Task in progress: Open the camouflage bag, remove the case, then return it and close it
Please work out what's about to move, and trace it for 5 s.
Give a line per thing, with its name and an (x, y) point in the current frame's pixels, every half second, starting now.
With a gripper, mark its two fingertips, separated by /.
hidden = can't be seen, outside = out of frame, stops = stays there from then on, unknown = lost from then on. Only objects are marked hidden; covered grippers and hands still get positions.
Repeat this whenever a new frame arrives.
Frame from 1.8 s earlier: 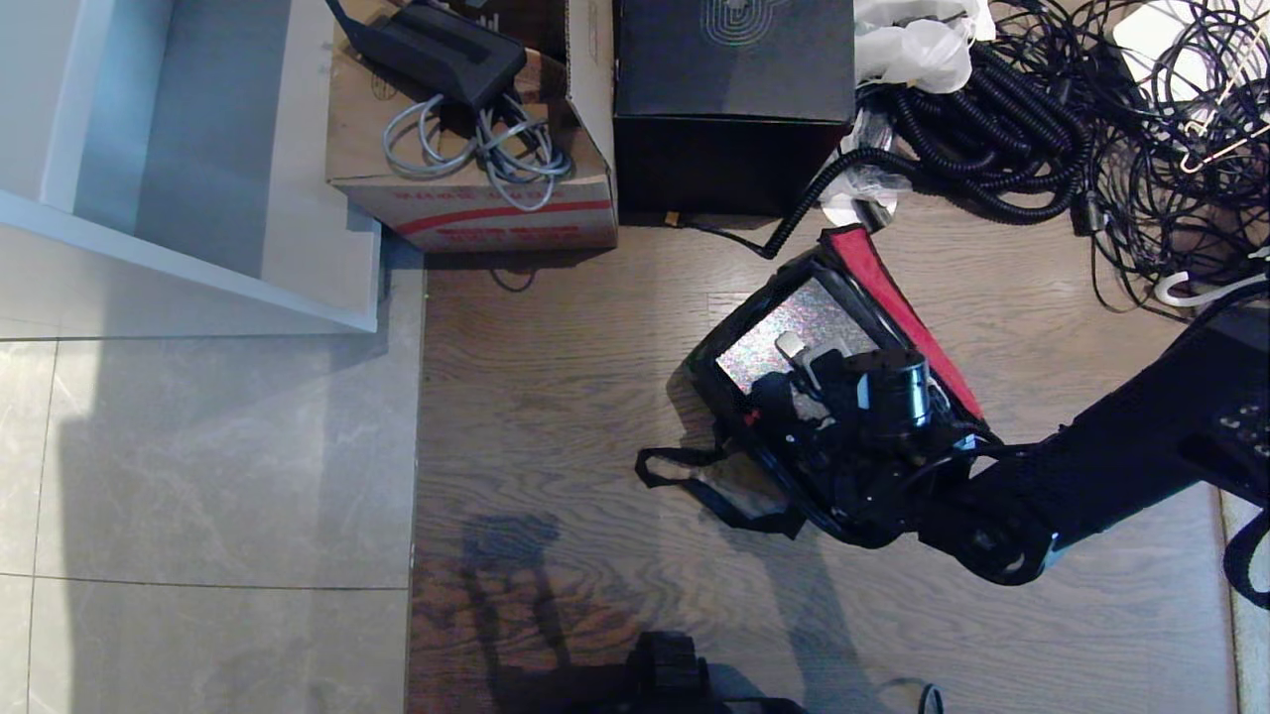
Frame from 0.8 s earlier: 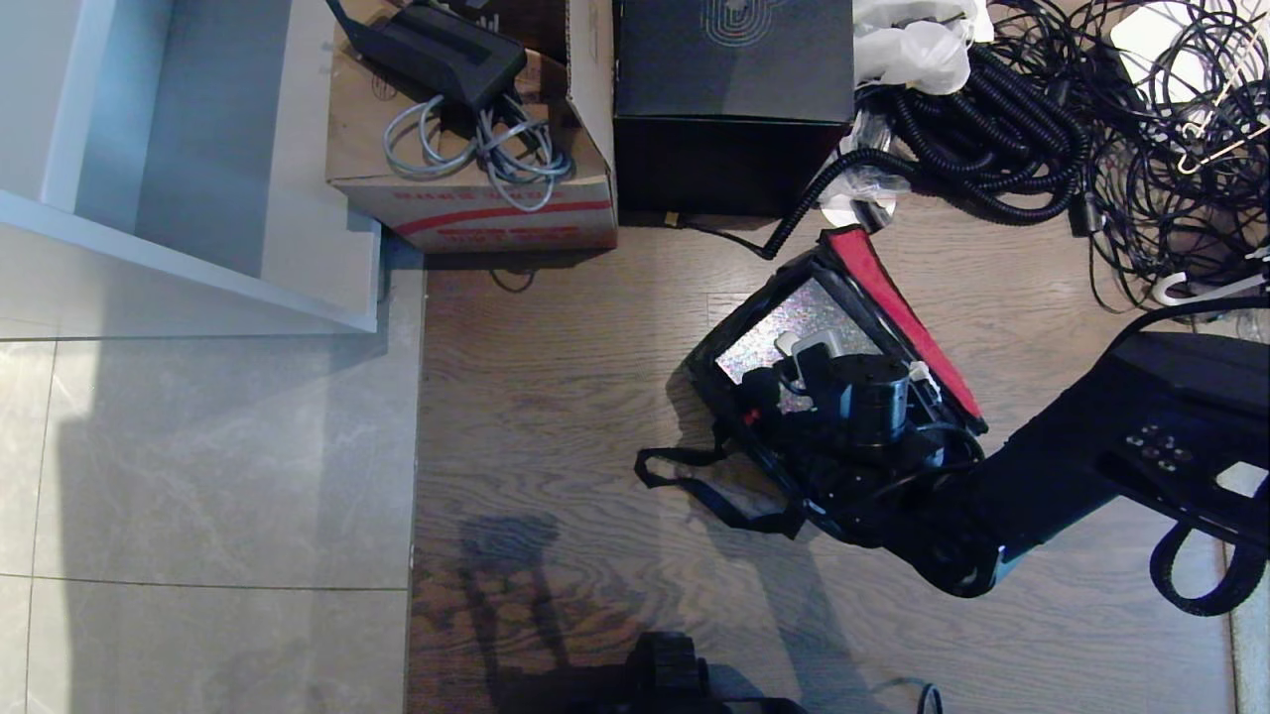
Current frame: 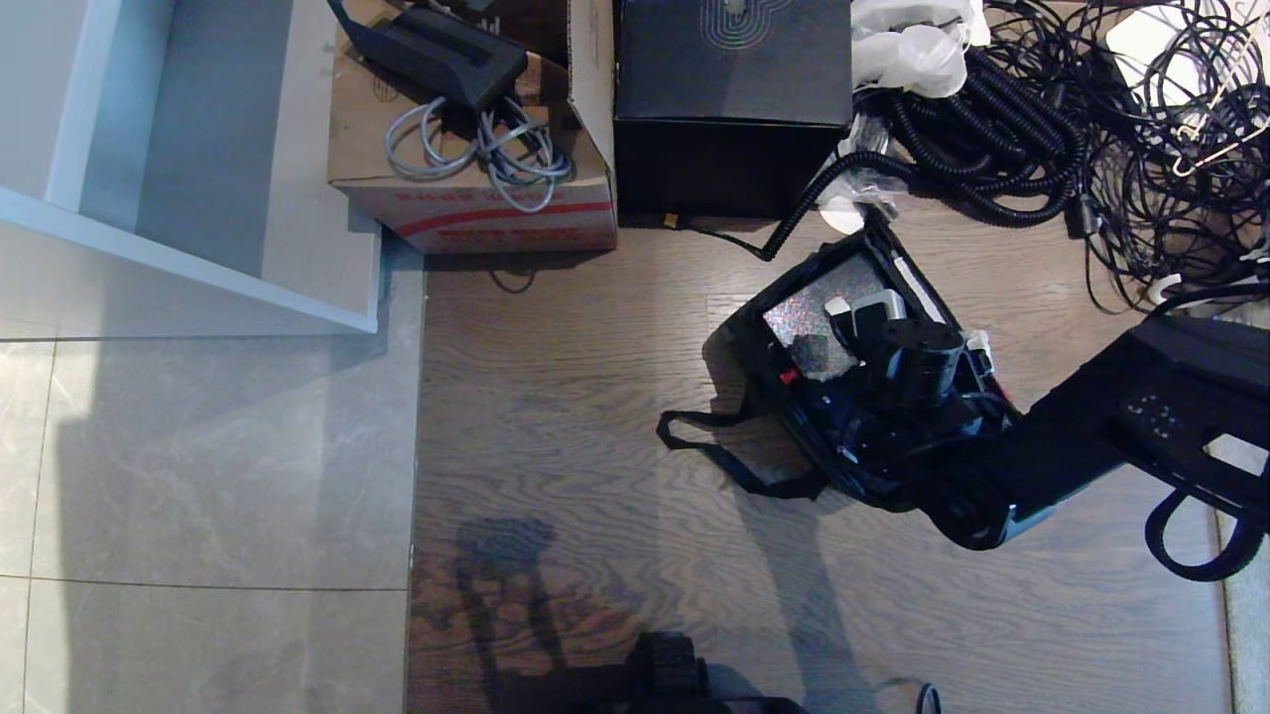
black case with handle: (869, 371) (869, 369) (869, 369) (875, 363) (882, 355) (890, 347) (934, 325) (987, 300) (1040, 276) (1122, 268) (1091, 307)
robot's right gripper: (887, 385)/(974, 359) (881, 396)/(961, 373) (897, 405)/(931, 394) (889, 404)/(897, 401) (906, 359)/(915, 356) (943, 316)/(954, 312) (972, 292)/(985, 288) (1039, 254)/(1055, 249) (1165, 222)/(1183, 217) outside (1207, 267)/(1222, 264)

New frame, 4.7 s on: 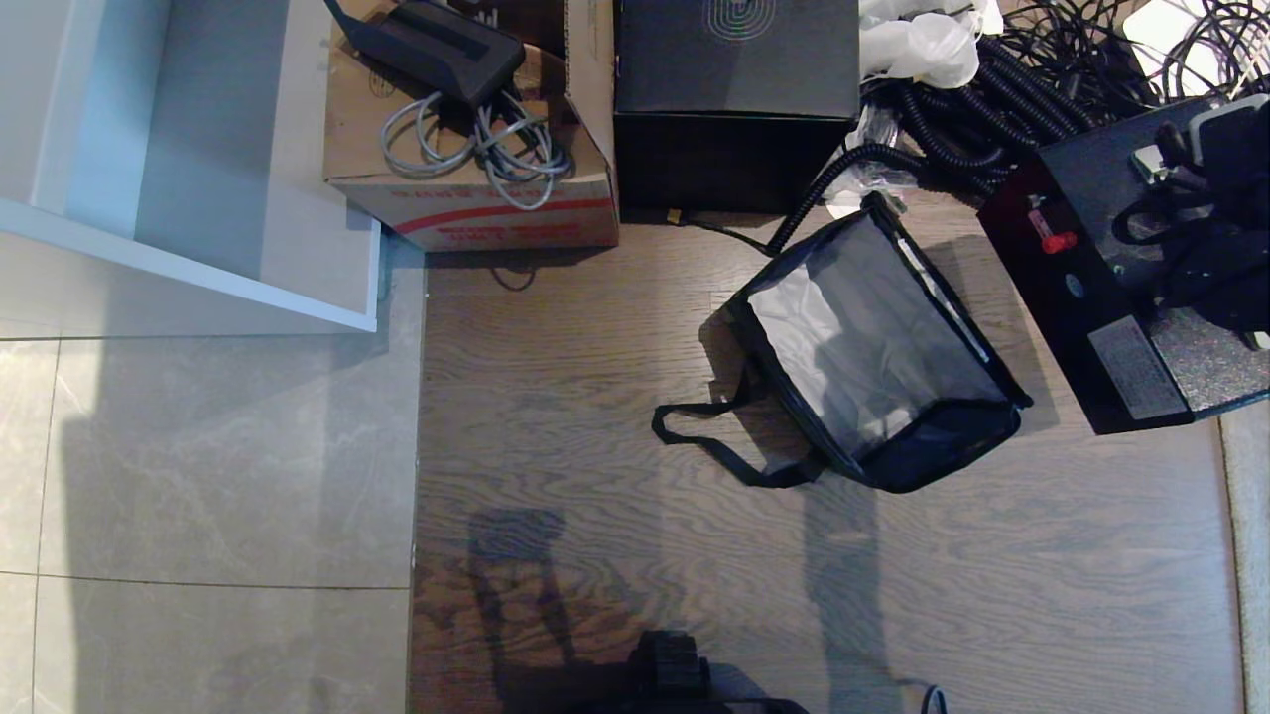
camouflage bag with red-lined lid: (873, 347) (847, 357) (776, 374) (762, 380) stops
black case with handle: (1149, 266) (1064, 326) (987, 378) (1010, 370) (986, 379) (974, 383) stops
robot's right gripper: outside (1161, 288)/(1174, 286) (1069, 357)/(1081, 355) (1076, 361)/(1088, 359) (1019, 406)/(1074, 397) (960, 468)/(1047, 443) (1147, 511)/(1151, 510) outside outside outside outside

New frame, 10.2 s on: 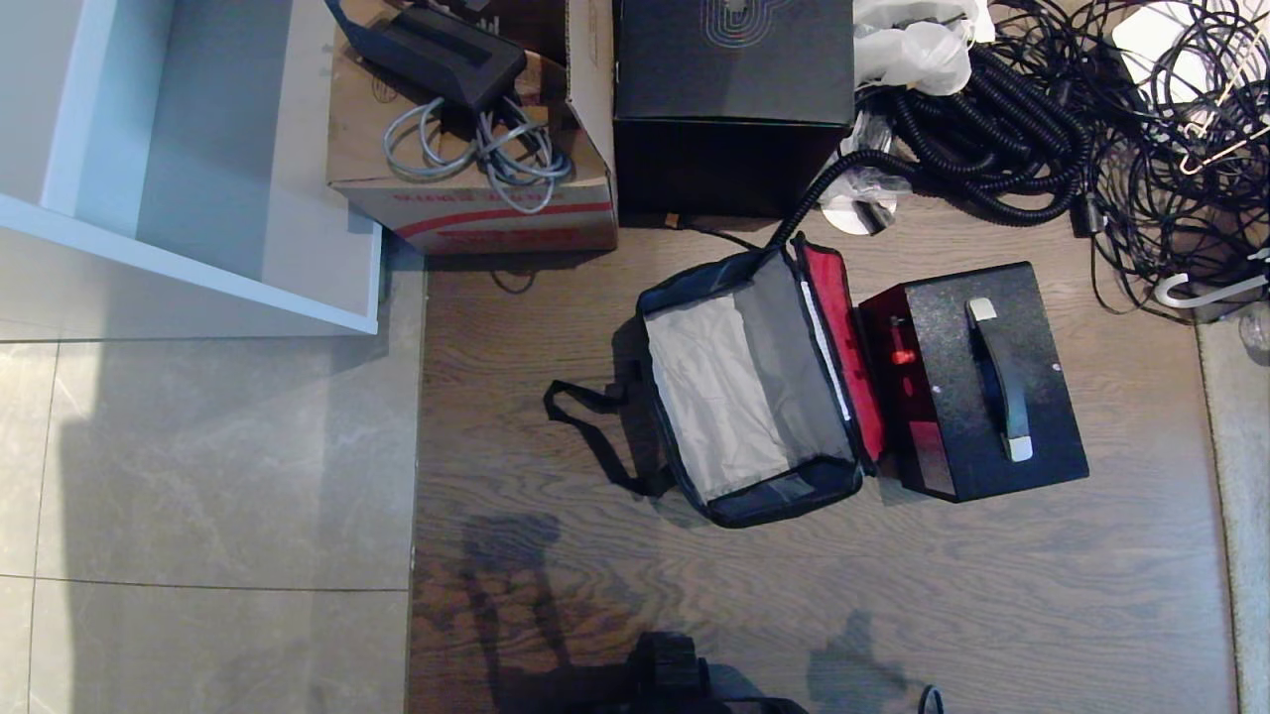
robot's right gripper: outside outside outside outside outside (1225, 514)/(1228, 514) (986, 394)/(1004, 399) (954, 374)/(1016, 364) (982, 381)/(1077, 353) (953, 395)/(1049, 377) (986, 390)/(1082, 371)

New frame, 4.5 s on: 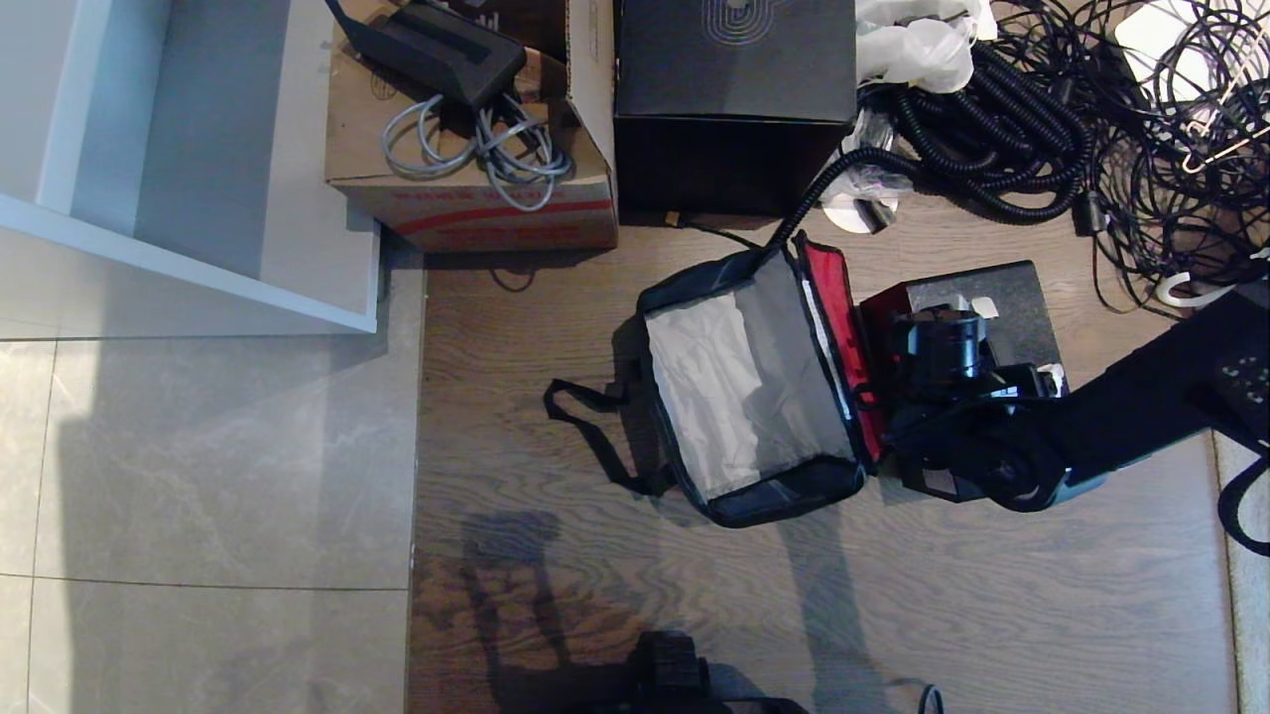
black case with handle: (974, 383) (974, 383) (981, 383) (983, 383) (977, 384) (979, 386) (1001, 361) (1023, 346) (994, 326) (951, 305) (887, 326)
robot's right gripper: (951, 396)/(1047, 378) (982, 390)/(1078, 371) (1021, 392)/(1115, 378) (1026, 401)/(1116, 390) (1049, 409)/(1073, 406) (1046, 403)/(1063, 400) (1088, 346)/(1102, 343) (1128, 320)/(1146, 317) (1083, 310)/(1102, 307) (1033, 268)/(1052, 264) (958, 280)/(977, 274)

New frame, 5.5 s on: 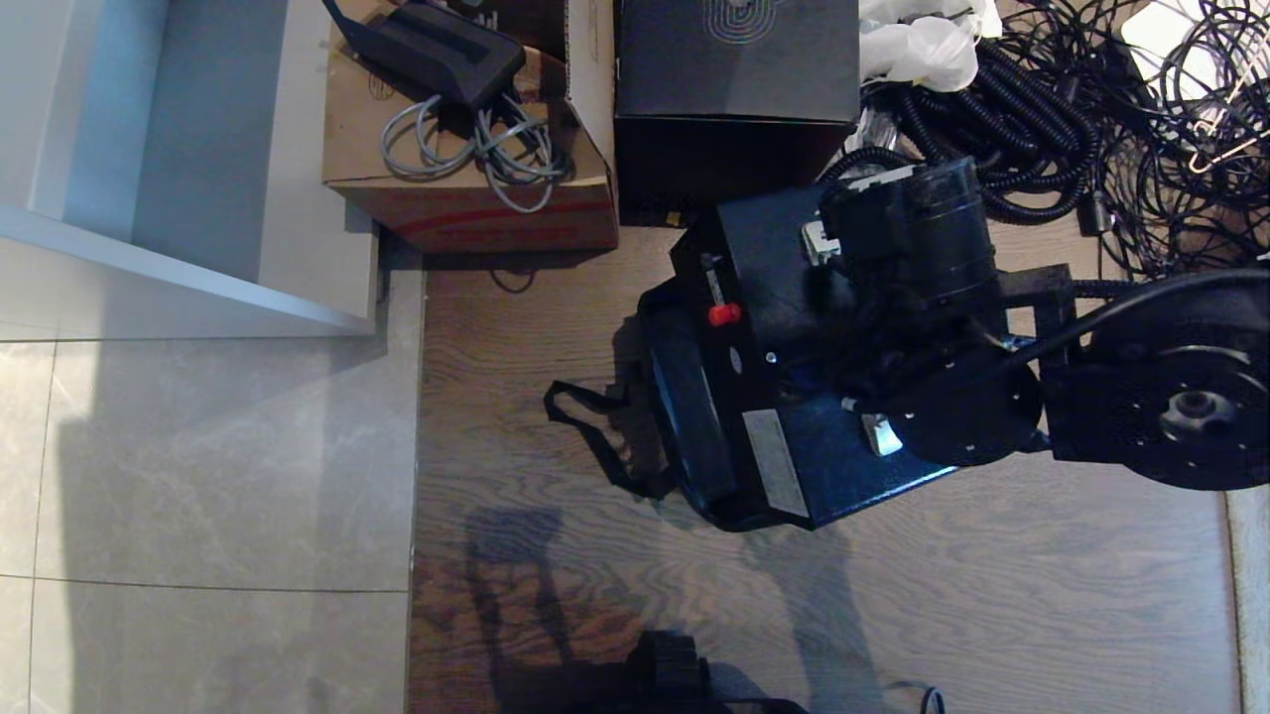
camouflage bag with red-lined lid: (764, 383) (764, 383) (764, 383) (764, 386) (763, 392) (755, 402) (748, 411) stops
black case with handle: (818, 351) (794, 366) (790, 381) (790, 394) (773, 400) (755, 409) (738, 417) stops
robot's right gripper: (879, 317)/(897, 313) (843, 346)/(859, 342) (839, 358)/(855, 353) (838, 373)/(853, 368) (813, 382)/(828, 378) (790, 392)/(804, 388) (756, 404)/(797, 391) (769, 432)/(846, 406) (855, 489)/(955, 472) (910, 531)/(993, 539) (915, 543)/(1003, 557)

